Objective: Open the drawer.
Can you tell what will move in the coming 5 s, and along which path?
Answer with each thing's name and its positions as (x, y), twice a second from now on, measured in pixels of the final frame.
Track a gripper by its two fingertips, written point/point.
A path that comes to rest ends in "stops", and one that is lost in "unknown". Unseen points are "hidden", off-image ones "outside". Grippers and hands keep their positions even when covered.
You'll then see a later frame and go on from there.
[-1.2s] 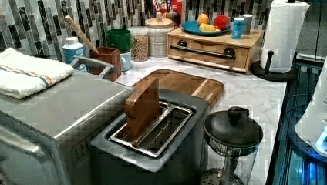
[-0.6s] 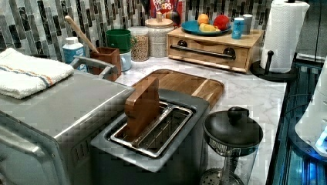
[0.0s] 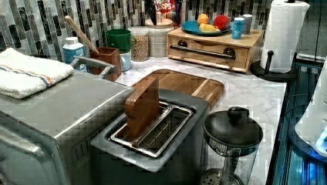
black robot gripper: (155, 25)/(177, 14) (162, 32)/(179, 25) (172, 37)/(185, 29) (175, 43)/(187, 33) (178, 48)/(189, 38) (181, 52)/(191, 41) (183, 54)/(193, 44) (185, 57)/(195, 47) (188, 60)/(197, 50) (189, 64)/(199, 54) (188, 62)/(200, 53)

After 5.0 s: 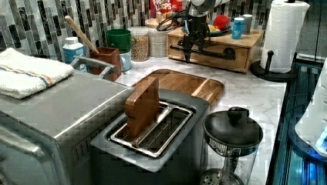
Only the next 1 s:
wooden drawer with black handle: (212, 48) (211, 49) (204, 54)
black robot gripper: (188, 62)/(200, 53) (183, 65)/(197, 55) (173, 72)/(189, 62)

